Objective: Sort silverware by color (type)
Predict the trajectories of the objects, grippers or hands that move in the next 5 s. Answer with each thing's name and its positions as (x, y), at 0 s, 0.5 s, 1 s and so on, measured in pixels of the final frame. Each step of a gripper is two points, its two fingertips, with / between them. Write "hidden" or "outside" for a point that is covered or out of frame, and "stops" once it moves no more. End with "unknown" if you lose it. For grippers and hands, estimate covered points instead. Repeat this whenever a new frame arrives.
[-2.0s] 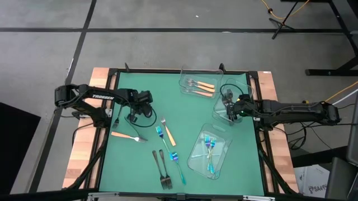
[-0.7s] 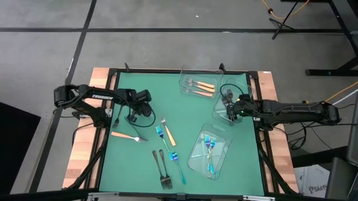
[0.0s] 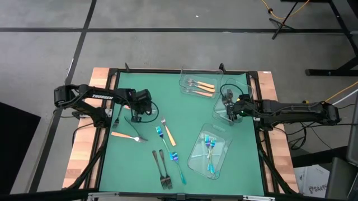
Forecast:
wooden-handled fork: (139, 109) (144, 111) (149, 113) (159, 107) (169, 100) (172, 100) (174, 100) (176, 100) (176, 105) stops
robot's left gripper: (145, 112)/(145, 113) (148, 113)/(148, 114) (156, 112)/(156, 113) (165, 106)/(165, 107) (173, 99)/(173, 100) (177, 92)/(177, 92) (178, 94)/(178, 95) (178, 98)/(178, 99) (177, 105)/(177, 105) stops
robot's right gripper: (231, 108)/(233, 108) (231, 108)/(233, 108) (231, 107)/(232, 107) (224, 102)/(225, 102) (218, 97)/(219, 97) (210, 94)/(211, 93) (202, 94)/(202, 93) (188, 99)/(189, 94) (178, 108)/(178, 102) (175, 114)/(174, 107) (175, 115)/(173, 110)

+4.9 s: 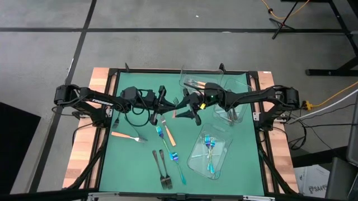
wooden-handled fork: (175, 108) (175, 107) (176, 107) (176, 107) (176, 107) (176, 108) (179, 103) (183, 95) (192, 80) (201, 73) (207, 75)
robot's left gripper: (177, 107)/(176, 108) (177, 107)/(176, 108) (177, 106)/(177, 107) (177, 106)/(177, 107) (177, 105)/(177, 107) (178, 103)/(177, 108) stops
robot's right gripper: (176, 116)/(173, 110) (175, 113)/(174, 112) (174, 112)/(174, 112) (174, 112)/(174, 112) (174, 112)/(174, 112) (174, 112)/(174, 112) (176, 109)/(176, 109) (182, 99)/(182, 99) (192, 83)/(192, 83) (203, 74)/(203, 74) (209, 79)/(209, 79)

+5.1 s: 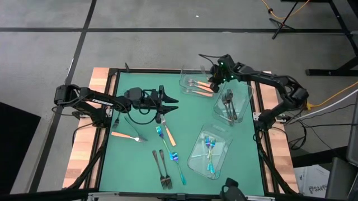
wooden-handled fork: (206, 77) (205, 78) (204, 79) (202, 81) (201, 85) (203, 88) stops
robot's left gripper: (179, 102)/(178, 107) (179, 102)/(178, 107) (179, 102)/(178, 107) (179, 101)/(179, 106) (179, 101)/(179, 106) (179, 101)/(179, 106) (179, 101)/(179, 106) (179, 101)/(179, 106) (179, 101)/(179, 106) (177, 91)/(177, 94) (176, 83)/(177, 86)
robot's right gripper: (209, 80)/(209, 80) (208, 84)/(208, 84) (206, 82)/(206, 82) (205, 84)/(205, 84) (204, 86)/(204, 86) (204, 89)/(204, 89) (204, 90)/(204, 89) (203, 89)/(204, 88) (204, 86)/(205, 84) (207, 80)/(207, 78) (208, 81)/(209, 80)

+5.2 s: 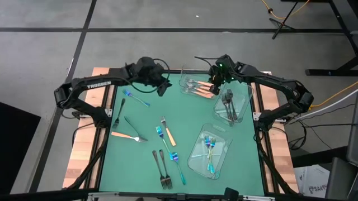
iridescent blue fork: (136, 98) (136, 98) (136, 98) (136, 98) (136, 98) (138, 98) (143, 98) (148, 97) (159, 100) (168, 109) (171, 114)
robot's left gripper: (170, 82)/(172, 85) (147, 88)/(148, 92) (140, 93)/(139, 97) (136, 96)/(136, 100) (135, 96)/(135, 100) (134, 96)/(134, 100) (135, 98)/(135, 99) (140, 100)/(140, 100) (158, 99)/(158, 99) (166, 109)/(166, 109) (171, 115)/(171, 115)
robot's right gripper: (208, 81)/(209, 80) (209, 83)/(210, 81) (209, 83)/(210, 81) (209, 83)/(210, 81) (209, 83)/(210, 81) (209, 83)/(210, 81) (209, 83)/(210, 81) (207, 85)/(208, 84) (202, 94)/(202, 93) (189, 102)/(190, 101) (185, 108)/(186, 105)

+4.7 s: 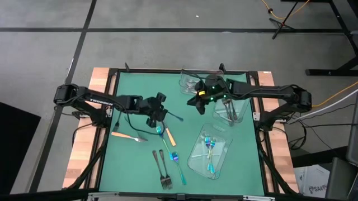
iridescent blue fork: (169, 113) (171, 115) (173, 117) (174, 116) (174, 115) (174, 115) (175, 114) (181, 108) (190, 106) (200, 122) (209, 140)
robot's left gripper: (168, 111)/(168, 112) (171, 115)/(171, 115) (171, 115)/(171, 115) (172, 113)/(172, 113) (173, 112)/(172, 113) (173, 112)/(172, 113) (175, 112)/(173, 114) (179, 118)/(178, 120) (178, 120)/(177, 123) stops
robot's right gripper: (187, 104)/(188, 102) (183, 109)/(184, 106) (180, 119)/(181, 116) (179, 123)/(180, 121) (177, 124)/(178, 123) (179, 123)/(179, 123) (180, 122)/(180, 122) (186, 117)/(186, 117) (198, 117)/(198, 117) (207, 137)/(207, 137) (216, 159)/(216, 159)

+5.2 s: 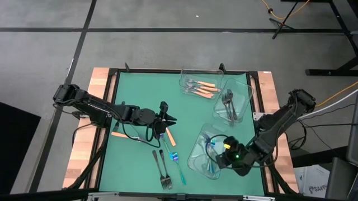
iridescent blue fork: (213, 147) (211, 145) (210, 143) (206, 144) (202, 147) (198, 149) stops
robot's left gripper: (177, 120)/(176, 123) (177, 120)/(176, 123) (177, 120)/(176, 123) (177, 120)/(176, 123) (177, 120)/(176, 123) (177, 120)/(176, 123) (177, 121)/(176, 124) (163, 128)/(163, 131) (146, 129)/(145, 131) (135, 128)/(134, 130) (136, 128)/(134, 130)
robot's right gripper: (218, 160)/(218, 160) (218, 154)/(218, 154) (215, 154)/(215, 154) (214, 155)/(215, 155) (213, 155)/(216, 154) (214, 154)/(216, 154) (210, 144)/(212, 143) (203, 132)/(204, 131) stops

